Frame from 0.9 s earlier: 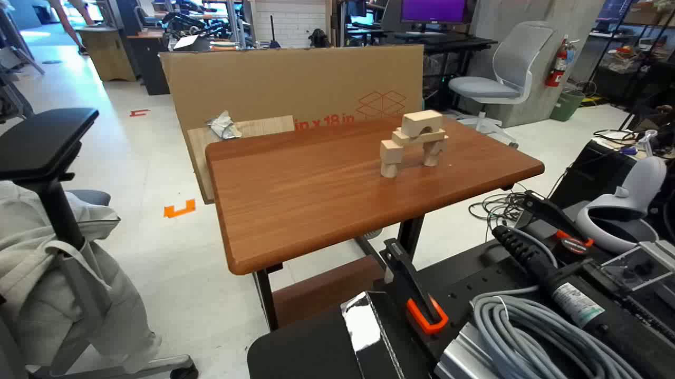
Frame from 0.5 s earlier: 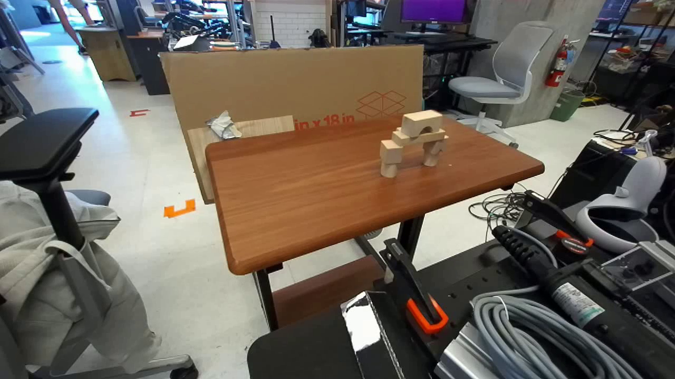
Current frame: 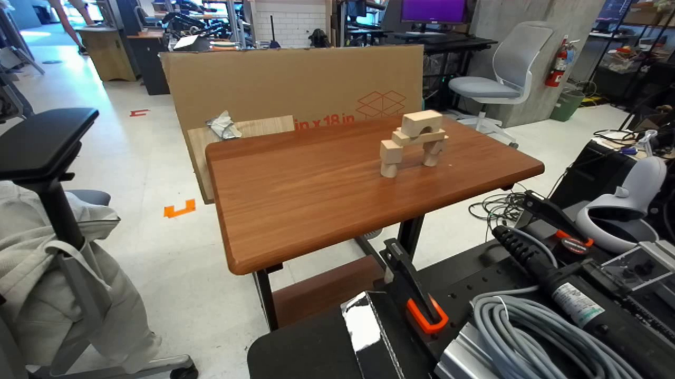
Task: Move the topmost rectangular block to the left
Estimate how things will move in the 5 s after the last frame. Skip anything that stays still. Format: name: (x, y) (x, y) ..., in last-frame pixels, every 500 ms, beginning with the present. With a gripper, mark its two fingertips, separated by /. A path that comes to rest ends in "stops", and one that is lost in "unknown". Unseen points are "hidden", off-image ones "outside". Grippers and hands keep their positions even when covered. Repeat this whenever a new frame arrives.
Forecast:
black robot gripper: outside outside outside outside outside (460, 60)/(504, 59) (437, 79)/(479, 78) (412, 103)/(453, 101) (403, 114)/(443, 111) (407, 129)/(439, 119) (402, 123)/(433, 114)

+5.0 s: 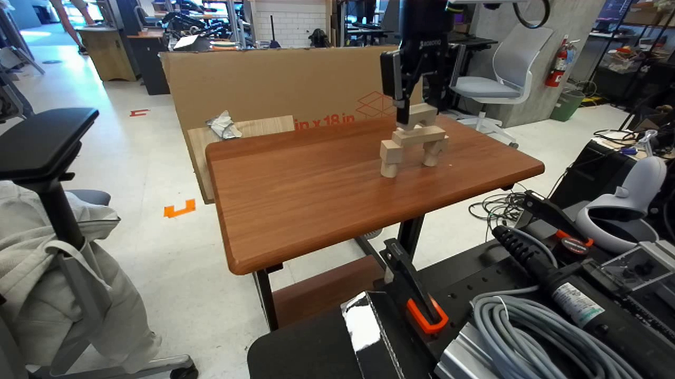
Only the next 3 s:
wooden arch block: (417, 117) (382, 107) (375, 138) (374, 167) (373, 185) (373, 191) (373, 191)
black robot gripper: (402, 123)/(433, 114) (365, 114)/(400, 104) (359, 147)/(392, 134) (358, 177)/(390, 162) (358, 197)/(390, 179) (358, 171)/(397, 156) (357, 118)/(408, 107)

